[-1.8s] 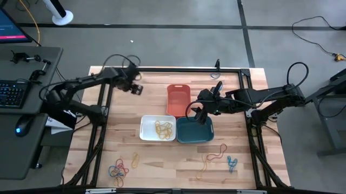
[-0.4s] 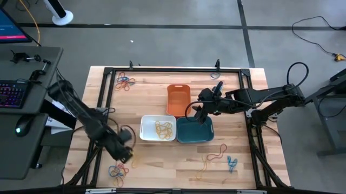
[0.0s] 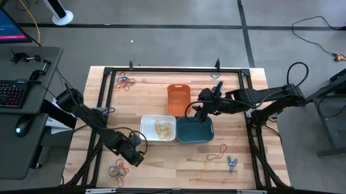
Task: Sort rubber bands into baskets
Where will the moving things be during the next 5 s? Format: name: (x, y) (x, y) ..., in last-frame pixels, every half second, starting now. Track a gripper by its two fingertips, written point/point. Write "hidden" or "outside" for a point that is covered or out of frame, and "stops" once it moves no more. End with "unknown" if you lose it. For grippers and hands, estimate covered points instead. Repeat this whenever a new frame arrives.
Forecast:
robot's left gripper: (130, 153)/(135, 158) (131, 155)/(136, 159) (134, 153)/(134, 153) (149, 124)/(149, 124) (159, 124)/(160, 125) (155, 124)/(158, 131) (145, 98)/(148, 105) stops
robot's right gripper: (193, 107)/(198, 100) (193, 107)/(198, 100) (193, 107)/(198, 100) (193, 107)/(198, 100) (193, 107)/(198, 100) (193, 110)/(197, 103) (204, 145)/(208, 139) (203, 160)/(209, 155) (204, 157)/(208, 153) (205, 155)/(205, 155) (204, 154)/(204, 154)

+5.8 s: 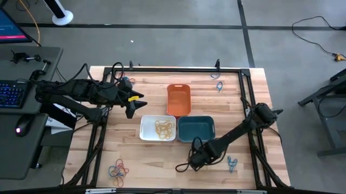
robot's left gripper: (144, 96)/(147, 103) (144, 96)/(147, 103) (144, 96)/(147, 103) (144, 95)/(147, 102) (144, 95)/(147, 102) (144, 95)/(147, 102) (141, 103)/(145, 109) (119, 161)/(119, 170) (120, 169)/(120, 178) (120, 167)/(121, 176) (122, 169)/(122, 175)
robot's right gripper: (200, 162)/(206, 157) (200, 160)/(205, 155) (203, 156)/(203, 156) (180, 143)/(180, 143) (162, 129)/(162, 129) (161, 128)/(162, 125) (168, 116)/(171, 108) (183, 109)/(187, 101) (184, 108)/(188, 100) (185, 106)/(189, 98) (185, 106)/(189, 98)

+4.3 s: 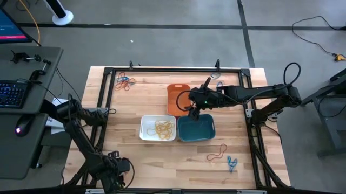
robot's left gripper: (121, 168)/(122, 177) (120, 166)/(121, 175) (122, 172)/(122, 173) (117, 171)/(117, 171) (129, 155)/(129, 155) (155, 126)/(155, 126) (161, 125)/(161, 125) (160, 122)/(162, 126) (134, 89)/(140, 93) (130, 78)/(136, 80) (134, 76)/(139, 80)
robot's right gripper: (185, 107)/(189, 99) (185, 106)/(189, 98) (185, 106)/(189, 98) (185, 105)/(190, 97) (185, 104)/(190, 97) (185, 104)/(190, 96) (186, 103)/(190, 96) (186, 102)/(190, 94) (186, 101)/(190, 93) (186, 97)/(191, 91) (185, 97)/(191, 92)

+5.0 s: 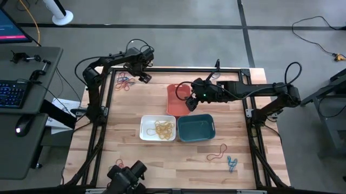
yellow rubber band: (125, 83) (125, 83) (125, 83) (125, 83) (125, 83) (128, 83) (132, 83) (136, 83) (138, 83) hidden hidden
red rubber band: (128, 82) (128, 82) (128, 82) (128, 82) (128, 82) (129, 83) (131, 83) (133, 84) stops
robot's left gripper: (134, 76)/(139, 80) (135, 79)/(140, 82) (135, 79)/(139, 81) (135, 79)/(139, 81) (133, 82)/(137, 83) (137, 82)/(141, 83) (142, 83)/(146, 85) (147, 87)/(151, 90) (145, 84)/(148, 87) (140, 88)/(142, 92) (142, 86)/(143, 90)

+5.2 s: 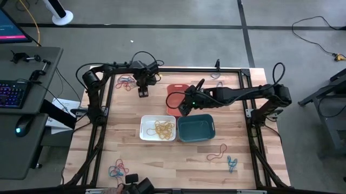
yellow rubber band: hidden hidden hidden (154, 84) (147, 75) (145, 86) (153, 121) (158, 128) (161, 131) stops
robot's left gripper: (142, 86)/(143, 90) (142, 87)/(142, 91) (142, 89)/(143, 93) (139, 96)/(139, 96) (141, 82)/(141, 82) (144, 89)/(144, 89) (155, 122)/(155, 122) (154, 130)/(154, 130) (157, 121)/(158, 124) (153, 102)/(154, 109) (141, 88)/(144, 93)
robot's right gripper: (181, 105)/(187, 100) (179, 107)/(185, 102) (179, 110)/(185, 105) (178, 112)/(184, 108) (179, 103)/(183, 97) (187, 95)/(191, 88) (188, 96)/(192, 88) (190, 98)/(193, 91) (190, 98)/(193, 91) (215, 132)/(219, 124) (221, 146)/(228, 144)

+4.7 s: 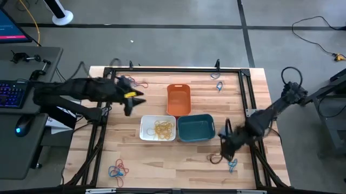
red rubber band: (217, 153) (217, 153) (217, 153) (218, 153) (214, 149) (192, 131) (182, 115) (174, 103) stops
robot's left gripper: (143, 94)/(146, 99) (144, 89)/(146, 95) (145, 91)/(148, 96) (145, 91)/(148, 96) (145, 90)/(148, 95) (145, 90)/(148, 95) (145, 100)/(147, 106) (142, 108)/(144, 114) (130, 132)/(132, 139) (121, 174)/(123, 181) (112, 159)/(116, 165)
robot's right gripper: (223, 151)/(228, 144) (223, 143)/(230, 140) (223, 148)/(229, 143) (226, 146)/(227, 146) (223, 142)/(223, 142) (187, 122)/(187, 122) (180, 94)/(180, 94) (177, 100)/(179, 97) (176, 108)/(179, 102) (183, 112)/(186, 104) (183, 111)/(186, 103)

